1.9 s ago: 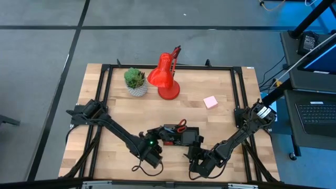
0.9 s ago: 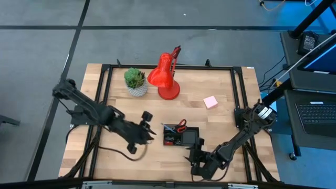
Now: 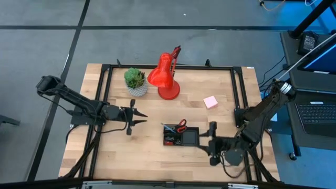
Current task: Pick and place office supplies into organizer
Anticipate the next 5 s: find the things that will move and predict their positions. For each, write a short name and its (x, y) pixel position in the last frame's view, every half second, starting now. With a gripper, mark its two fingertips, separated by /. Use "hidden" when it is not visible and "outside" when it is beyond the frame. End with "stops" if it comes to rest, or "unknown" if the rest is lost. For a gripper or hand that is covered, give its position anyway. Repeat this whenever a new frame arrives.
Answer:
pink sticky note pad: (211, 102) (211, 102) (211, 102) hidden hidden hidden (206, 103) (193, 107) (183, 109) (174, 112) (172, 112)
robot's left gripper: (148, 117)/(147, 120) (146, 114)/(146, 117) (145, 108)/(146, 111) (145, 108)/(146, 111) (145, 108)/(146, 111) (145, 108)/(146, 111) (145, 108)/(146, 111) (145, 108)/(145, 111) (145, 109)/(145, 112) (152, 106)/(151, 109) (160, 109)/(158, 111)
robot's right gripper: (196, 147)/(195, 138) (204, 122)/(208, 115) (205, 111)/(211, 107) (213, 103)/(217, 102) (210, 101)/(210, 101) (212, 106)/(212, 106) (208, 106)/(208, 106) (197, 110)/(198, 110) (187, 114)/(188, 114) (177, 116)/(177, 116) (176, 116)/(176, 116)

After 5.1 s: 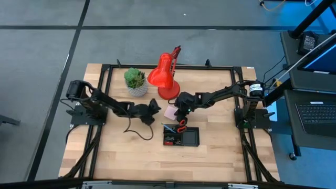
pink sticky note pad: (172, 112) (171, 113) (171, 113) (171, 114) (171, 114) (171, 115) (170, 115) (169, 114) (167, 113) (163, 114) (159, 114)
robot's left gripper: (161, 108)/(159, 111) (162, 114)/(160, 116) (164, 114)/(161, 116) (166, 114)/(163, 116) (168, 114)/(165, 117) (167, 116)/(166, 117) (166, 117)/(166, 117) (166, 116)/(166, 116) (164, 116)/(164, 117) (160, 117)/(160, 117) (154, 114)/(154, 114)
robot's right gripper: (176, 116)/(176, 116) (176, 117)/(176, 117) (176, 118)/(176, 117) (176, 117)/(176, 117) (176, 117)/(176, 117) (176, 117)/(176, 117) (174, 117)/(174, 116) (173, 117)/(173, 113) (176, 112)/(176, 106) (183, 106)/(185, 101) (188, 109)/(189, 103)

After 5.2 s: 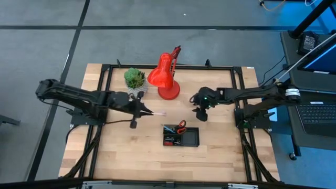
pink sticky note pad: (158, 114) (171, 131) (183, 143) (192, 146) (193, 142) (192, 137) stops
robot's left gripper: (153, 113)/(153, 114) (161, 129)/(161, 129) (181, 148)/(181, 148) (190, 150)/(190, 151) (189, 144)/(189, 144) (190, 140)/(190, 140) (188, 139)/(188, 139) (188, 137)/(188, 139) (189, 138)/(189, 141) (188, 142)/(188, 145) (181, 139)/(181, 141)
robot's right gripper: (192, 111)/(193, 105) (201, 115)/(203, 110) (201, 121)/(202, 117) (201, 126)/(202, 121) stops

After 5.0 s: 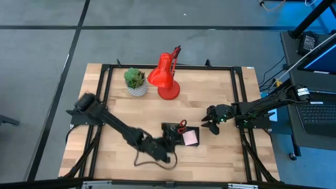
robot's left gripper: (181, 139)/(181, 141) (165, 115)/(166, 116) (148, 99)/(148, 100) (136, 95)/(137, 96) (125, 87)/(126, 88) (118, 79)/(118, 80) (115, 75)/(116, 75) (120, 78)/(121, 78) (122, 78)/(123, 79) (125, 81)/(125, 81) (125, 81)/(126, 81)
robot's right gripper: (201, 126)/(202, 121) (198, 118)/(197, 112) (205, 103)/(205, 98) (210, 102)/(210, 96) (213, 101)/(214, 94) (216, 89)/(219, 84) (218, 85)/(221, 80) (217, 88)/(220, 83) (215, 88)/(218, 82) stops

